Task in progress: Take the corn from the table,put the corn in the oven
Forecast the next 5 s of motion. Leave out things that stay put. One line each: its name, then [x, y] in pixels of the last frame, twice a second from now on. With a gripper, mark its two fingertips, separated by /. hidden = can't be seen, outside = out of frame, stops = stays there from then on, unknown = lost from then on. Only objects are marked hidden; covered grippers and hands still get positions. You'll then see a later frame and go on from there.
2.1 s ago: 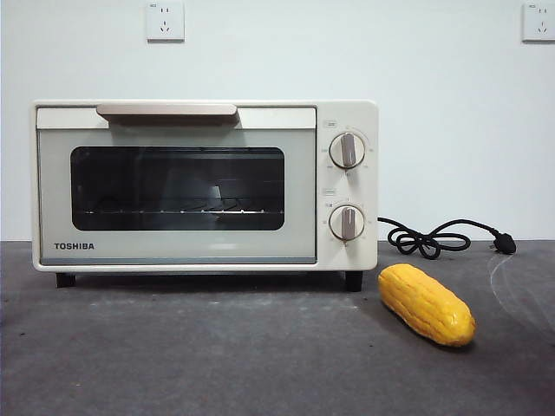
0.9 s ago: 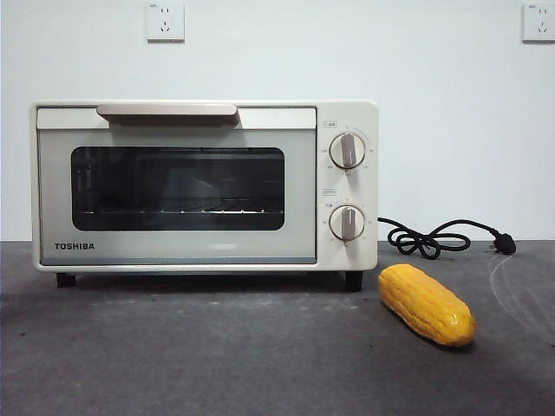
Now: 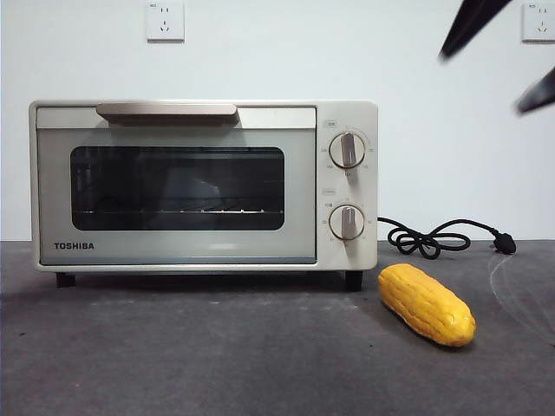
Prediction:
yellow corn cob: [427, 305] [427, 305] [427, 305] [428, 306] [437, 267] [462, 149] [500, 36] [519, 5] [519, 5] [517, 4] [510, 0]
oven door with glass window: [177, 185] [177, 185] [177, 185] [177, 185] [177, 185] [177, 185] [177, 185] [177, 185] [176, 184] [170, 188] [164, 215]
left gripper: outside outside outside outside outside outside [144, 44]/[148, 40] [147, 100]/[151, 95] [154, 109]/[159, 105] [144, 121]/[151, 117] [107, 157]/[119, 153]
right gripper: [442, 58]/[519, 110] [379, 200]/[462, 218] [373, 277]/[457, 283] [389, 314]/[458, 308] [412, 277]/[458, 262] [435, 159]/[486, 141] [464, 56]/[518, 42] outside outside outside outside

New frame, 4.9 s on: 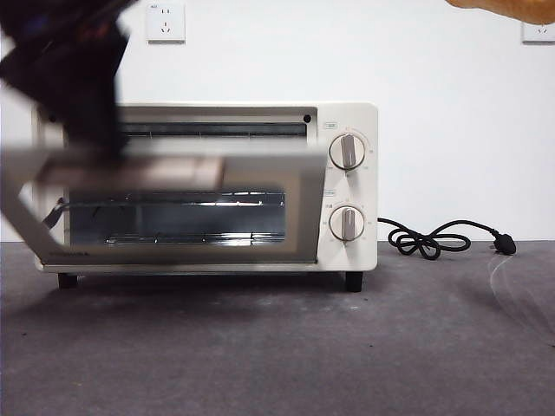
yellow corn cob: [510, 0] hidden hidden [134, 54] [150, 116] [165, 156] [193, 170] [201, 174] [219, 197] stops
oven door with glass window: [164, 205] [165, 283] stops
left gripper: [106, 166]/[118, 163] [115, 88]/[123, 84] outside outside outside outside outside outside outside outside outside
right gripper: outside outside outside [123, 76]/[160, 39] [143, 137]/[169, 103] [162, 177]/[183, 145] [191, 190]/[209, 157] [196, 199]/[219, 154] [189, 213]/[232, 140] [167, 200]/[213, 125] [121, 132]/[178, 68]

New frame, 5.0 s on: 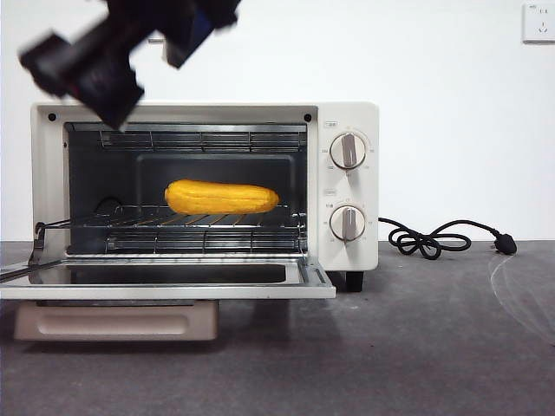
yellow corn cob: [221, 198] [221, 198] [221, 198] [221, 198] [221, 198] [221, 198] [223, 197] [229, 187] [231, 186] [231, 192] [231, 192]
oven door with glass window: [165, 283] [165, 283] [165, 283] [165, 283] [165, 283] [165, 283] [168, 282] [171, 225] [171, 184] [179, 185] [179, 185]
left gripper: outside outside [94, 8]/[101, 4] [26, 73]/[30, 67] outside outside outside outside outside outside [25, 3]/[29, 1]

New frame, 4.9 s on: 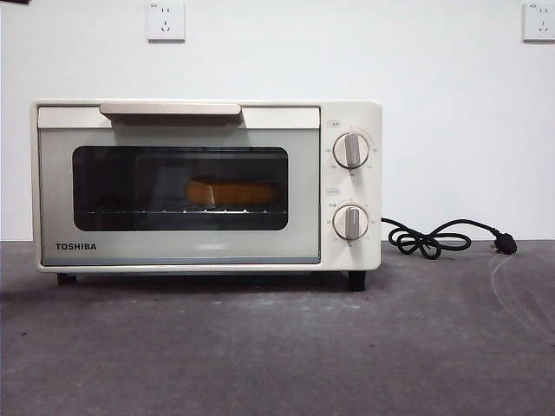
left gripper: [25, 3]/[29, 1] outside [19, 47]/[24, 40] [22, 65]/[28, 59] outside outside outside outside outside outside outside

